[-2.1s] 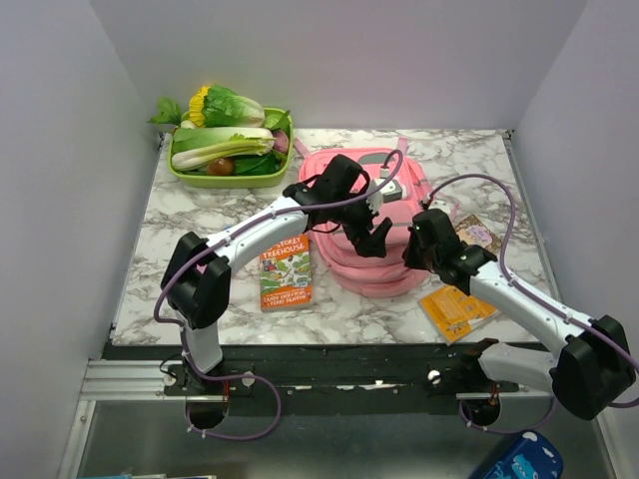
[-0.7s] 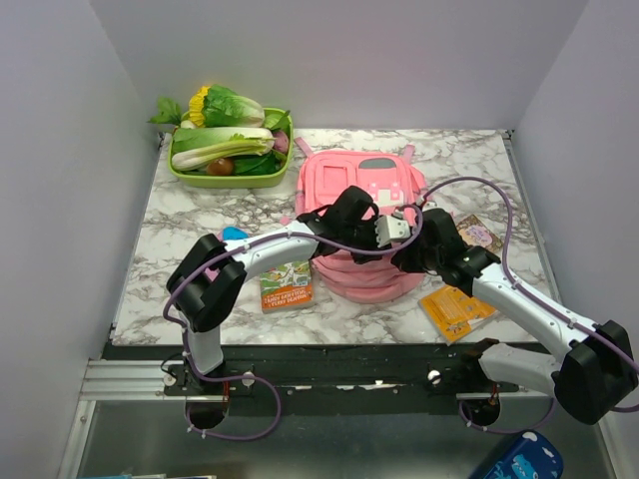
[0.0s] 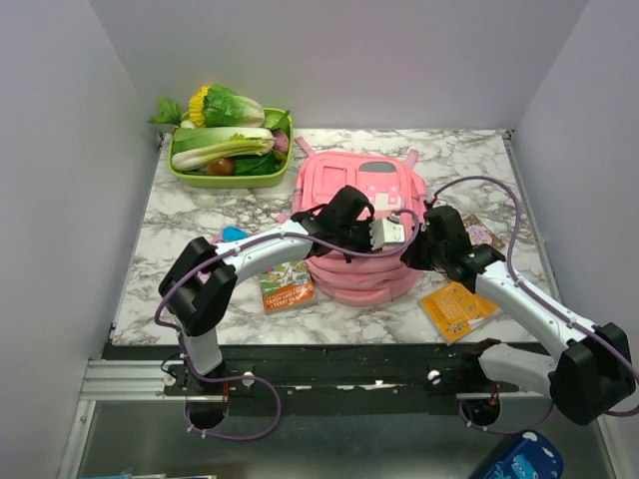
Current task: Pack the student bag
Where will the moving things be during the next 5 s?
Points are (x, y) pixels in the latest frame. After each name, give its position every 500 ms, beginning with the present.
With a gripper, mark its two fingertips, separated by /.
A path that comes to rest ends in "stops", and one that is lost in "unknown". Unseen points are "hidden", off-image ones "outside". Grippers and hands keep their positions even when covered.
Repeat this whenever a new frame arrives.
pink backpack: (360, 227) (360, 230) (358, 232) (354, 232) (352, 233) (347, 237) (344, 239) stops
orange Treehouse book: (285, 272) (280, 272) (276, 272) (268, 270) (262, 269) (259, 269) (256, 269) (254, 269) stops
pink and blue pencil case: (214, 260) (213, 260) (211, 261) (205, 262) (201, 263) stops
robot's left gripper: (372, 252)/(372, 252) (368, 256)/(368, 256) (364, 258)/(364, 258) (354, 251)/(354, 251) (352, 240)/(352, 240) (346, 243)/(346, 243) (342, 243)/(342, 243) stops
robot's right gripper: (406, 257)/(406, 257) (406, 250)/(406, 250) (416, 233)/(436, 238) (420, 233)/(435, 238) (405, 228)/(423, 227) (387, 227)/(399, 216) (408, 219)/(418, 209) (408, 227)/(416, 220) (401, 236)/(408, 228) (397, 235)/(400, 231) (401, 236)/(401, 236)

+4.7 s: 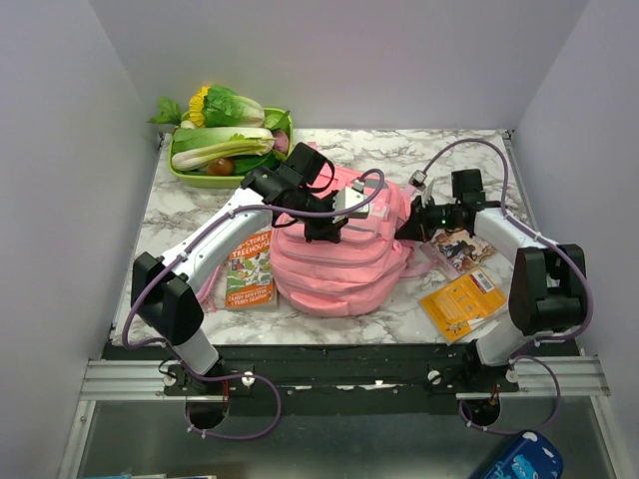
pink backpack: (341, 239) (344, 242) (347, 245) (351, 244) (362, 246) (365, 240) (366, 232) (367, 224) (355, 215) (350, 219) (347, 221)
yellow book: (463, 304) (463, 304) (463, 304) (465, 307) (477, 321) stops
brown and pink illustrated book: (461, 249) (462, 249) (463, 249) (465, 249) (472, 257) stops
robot's left gripper: (340, 240)/(340, 240) (340, 243)/(340, 243) (338, 250)/(338, 250) (339, 245)/(339, 245) (335, 238)/(335, 238) (339, 232)/(339, 232) (340, 232)/(340, 232) (337, 220)/(337, 220) (337, 221)/(337, 221) (334, 219)/(334, 219) (332, 223)/(332, 223)
robot's right gripper: (396, 235)/(396, 235) (402, 237)/(402, 237) (398, 259)/(398, 259) (397, 264)/(397, 264) (382, 286)/(382, 286) (378, 285)/(381, 284) (377, 284)/(382, 282) (373, 256)/(403, 256) (387, 248)/(413, 250) (391, 244)/(416, 237) (396, 241)/(413, 235)

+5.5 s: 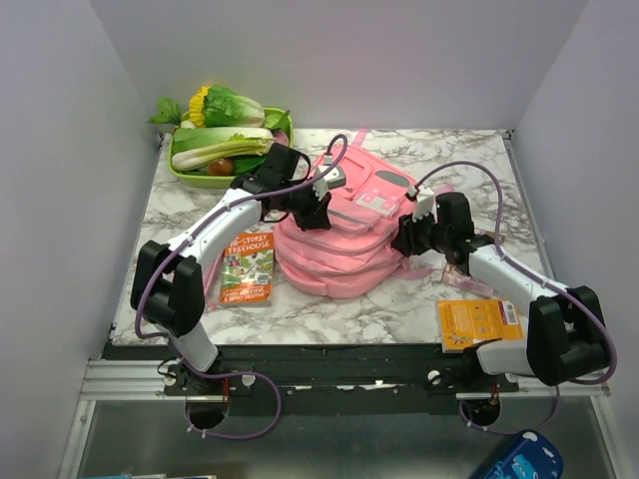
robot's right gripper: (392, 243)/(401, 238) (389, 240)/(400, 234) (390, 237)/(390, 237) (391, 235)/(391, 235) (382, 248)/(386, 246) (396, 239)/(408, 235) (392, 237)/(403, 231) (386, 234)/(397, 227) (386, 233)/(388, 232) (386, 237)/(387, 236) (370, 249)/(372, 248)

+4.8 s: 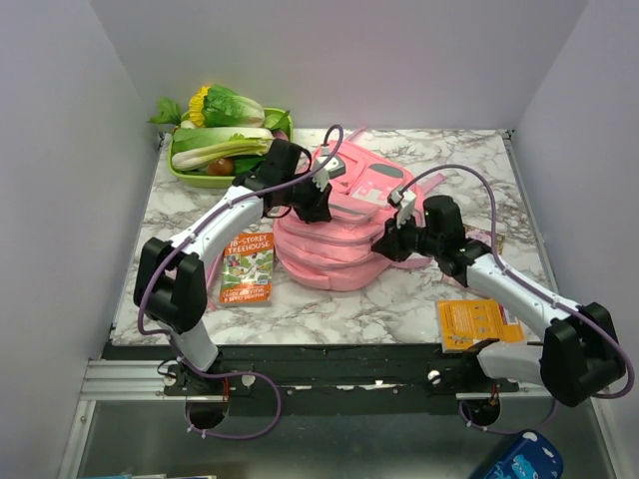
pink backpack: (345, 217) (352, 217) (357, 216) (347, 209) (348, 205) (358, 204) (365, 205) (369, 208) (369, 213) (366, 215) (364, 215)
robot's left gripper: (332, 218)/(332, 218) (337, 218)/(337, 218) (334, 215)/(334, 215) (343, 214)/(343, 214) (354, 227)/(354, 227) (364, 217)/(364, 217) (375, 203)/(375, 203) (388, 202)/(388, 202) (397, 195)/(397, 195) (393, 178)/(393, 178) (341, 217)/(342, 218)
robot's right gripper: (373, 247)/(374, 245) (363, 252)/(364, 251) (351, 255)/(352, 255) (385, 226)/(387, 226) (385, 240)/(387, 239) (379, 244)/(380, 243) (376, 236)/(378, 235) (361, 241)/(363, 241) (340, 245)/(341, 244) (331, 253)/(341, 247) (345, 269)/(360, 266)

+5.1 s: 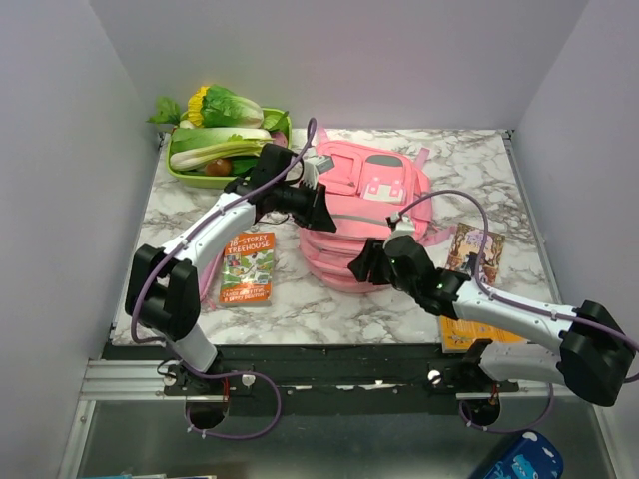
robot's left gripper: (336, 227)/(336, 228) (329, 230)/(331, 232) (319, 237)/(322, 239) (310, 230)/(318, 237) (330, 207)/(341, 225) (340, 216)/(346, 243) (340, 211)/(345, 232) (345, 222)/(346, 230) (351, 219)/(351, 219) (358, 214)/(358, 214) (346, 204)/(357, 225)
robot's right gripper: (351, 264)/(367, 264) (360, 242)/(376, 248) (360, 227)/(369, 231) (365, 236)/(379, 243) (380, 231)/(393, 240) (385, 231)/(398, 241) (384, 235)/(397, 244) (384, 233)/(396, 242) (379, 234)/(391, 244) (372, 221)/(382, 232) (371, 226)/(371, 226)

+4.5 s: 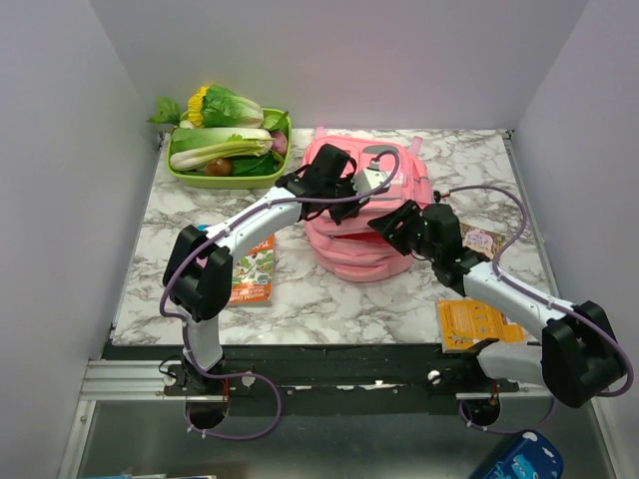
robot's left gripper: (358, 214)/(358, 214) (347, 204)/(358, 225) (306, 231)/(318, 243) (315, 232)/(328, 245) (317, 234)/(331, 248) (327, 240)/(329, 241) (310, 235)/(311, 236) (292, 215)/(298, 219) (212, 208)/(240, 220) (156, 245)/(184, 248) (180, 263)/(200, 266)
robot's right gripper: (372, 221)/(382, 232) (371, 226)/(371, 226) (366, 212)/(367, 213) stops

